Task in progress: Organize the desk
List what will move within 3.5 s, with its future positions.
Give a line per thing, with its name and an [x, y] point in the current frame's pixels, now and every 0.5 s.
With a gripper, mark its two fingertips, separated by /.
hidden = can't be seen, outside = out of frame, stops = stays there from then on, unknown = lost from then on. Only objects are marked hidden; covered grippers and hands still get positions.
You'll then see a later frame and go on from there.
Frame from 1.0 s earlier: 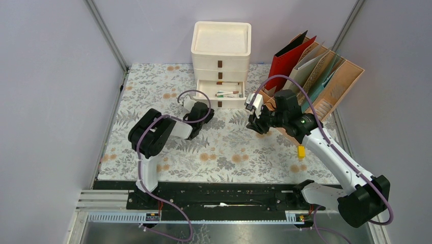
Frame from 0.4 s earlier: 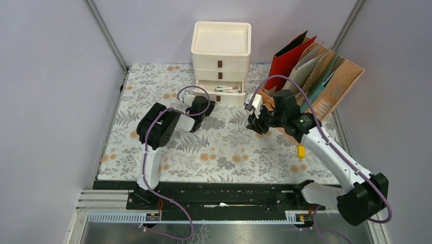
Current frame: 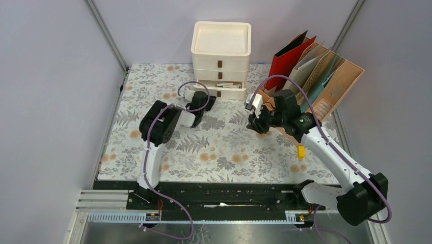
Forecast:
robot's left gripper: [214, 97]/[214, 96] [215, 89]/[215, 89] [213, 92]/[214, 90] [195, 94]/[203, 89] [167, 91]/[185, 90] [172, 91]/[190, 92] [152, 73]/[173, 75] [147, 76]/[169, 78]
robot's right gripper: [247, 126]/[249, 122] [249, 125]/[251, 121] [250, 125]/[252, 121] [254, 122]/[256, 117] [249, 109]/[256, 89] [246, 99]/[255, 83] [262, 80]/[281, 64] [281, 67]/[306, 55]

